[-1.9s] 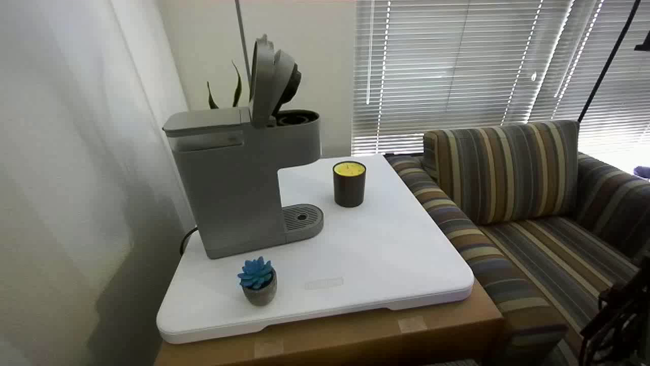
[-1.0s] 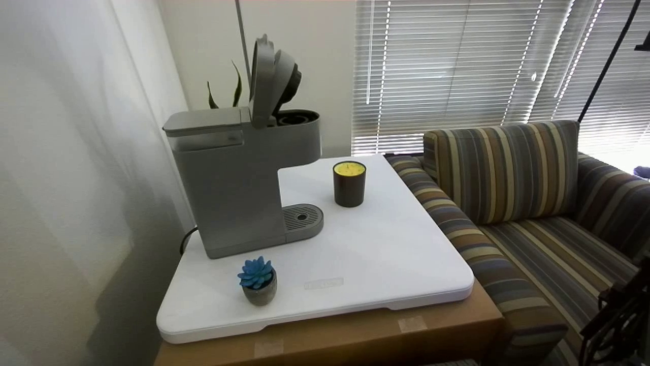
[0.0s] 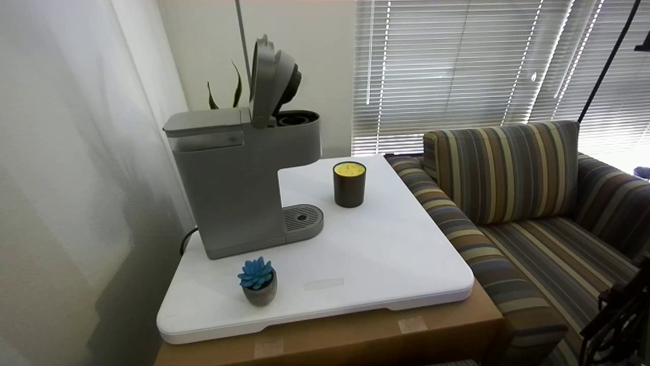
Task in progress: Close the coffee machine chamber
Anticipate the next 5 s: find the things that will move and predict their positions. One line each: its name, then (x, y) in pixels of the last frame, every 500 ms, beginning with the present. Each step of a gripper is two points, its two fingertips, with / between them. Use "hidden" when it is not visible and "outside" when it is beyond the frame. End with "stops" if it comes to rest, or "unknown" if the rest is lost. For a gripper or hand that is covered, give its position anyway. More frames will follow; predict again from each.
gray coffee machine lid: (272, 81) (272, 81) (272, 81) (272, 81) (272, 81) (272, 81) (276, 84) (282, 91) (284, 100) stops
black robot gripper: outside outside outside (266, 18)/(270, 22) (253, 24)/(258, 28) (240, 30)/(245, 34) (251, 41)/(255, 45) (271, 53)/(275, 57) (286, 71)/(290, 75) (289, 89)/(293, 93) (284, 88)/(288, 93)

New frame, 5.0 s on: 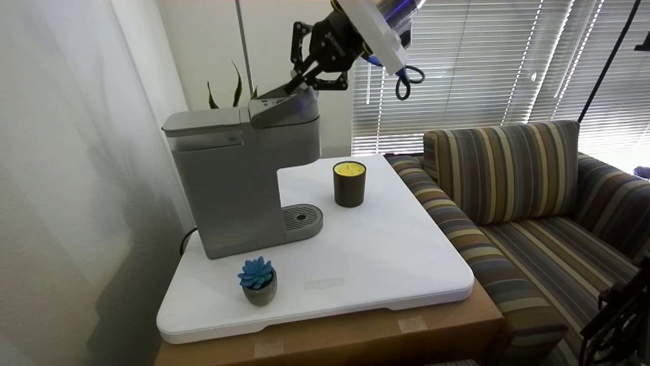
black robot gripper: (284, 88)/(288, 93) (284, 79)/(288, 83) (278, 46)/(283, 50) (307, 42)/(312, 46) (313, 67)/(318, 70) (315, 80)/(320, 83) (314, 79)/(319, 82) (311, 75)/(316, 77) (308, 73)/(313, 75) (310, 78)/(316, 80) (313, 84)/(318, 86)

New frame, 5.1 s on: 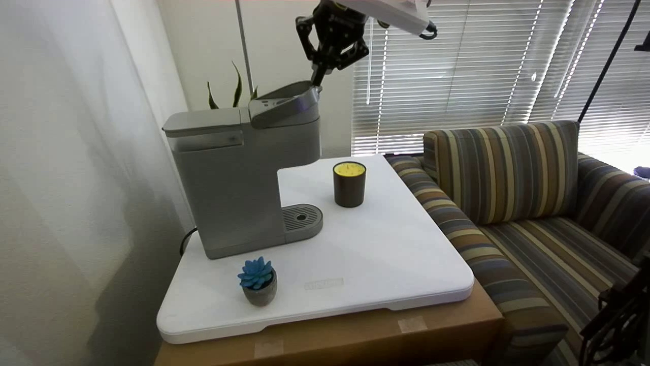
black robot gripper: (313, 84)/(318, 86) (323, 97)/(328, 99) (337, 123)/(342, 124) (333, 102)/(338, 103) (328, 92)/(333, 93) (322, 88)/(327, 89) (316, 83)/(321, 84) (313, 83)/(318, 84) (310, 84)/(316, 85) stops

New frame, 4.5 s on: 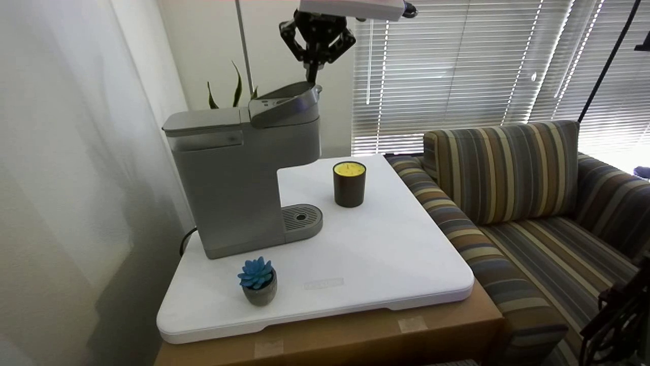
black robot gripper: (308, 85)/(313, 86) (310, 89)/(315, 90) (312, 92)/(317, 93) (316, 99)/(321, 100) (321, 106)/(326, 107) (321, 106)/(326, 107) (314, 85)/(319, 85) (310, 44)/(315, 44) (305, 10)/(313, 10) (298, 1)/(316, 2) outside

